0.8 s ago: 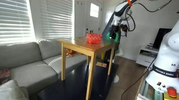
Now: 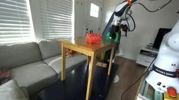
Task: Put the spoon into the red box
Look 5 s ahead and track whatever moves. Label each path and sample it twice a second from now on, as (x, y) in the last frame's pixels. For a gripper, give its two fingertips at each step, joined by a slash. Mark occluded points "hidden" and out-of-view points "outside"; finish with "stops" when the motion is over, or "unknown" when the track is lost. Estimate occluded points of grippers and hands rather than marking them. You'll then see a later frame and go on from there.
gripper: (113, 43)/(110, 41) (111, 41)/(109, 40) (107, 34)/(103, 32) (104, 29)/(100, 27) (100, 32)/(95, 31) (97, 35)/(92, 35) (95, 38)/(91, 38) (94, 39)/(91, 39) (94, 39)/(92, 39) (94, 39)/(93, 39) (93, 37)/(92, 37)

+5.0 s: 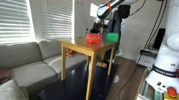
gray spoon: hidden hidden (93, 27) (91, 28) (90, 29) (91, 33) (90, 34) stops
gripper: (93, 37)/(92, 37) (92, 29)/(92, 29) (93, 27)/(92, 27) (91, 28)/(91, 28) (90, 30)/(90, 30) (91, 33)/(90, 33) (90, 35)/(90, 35) (90, 35)/(90, 35) (92, 36)/(89, 36) (94, 35)/(89, 35) (97, 33)/(92, 33)

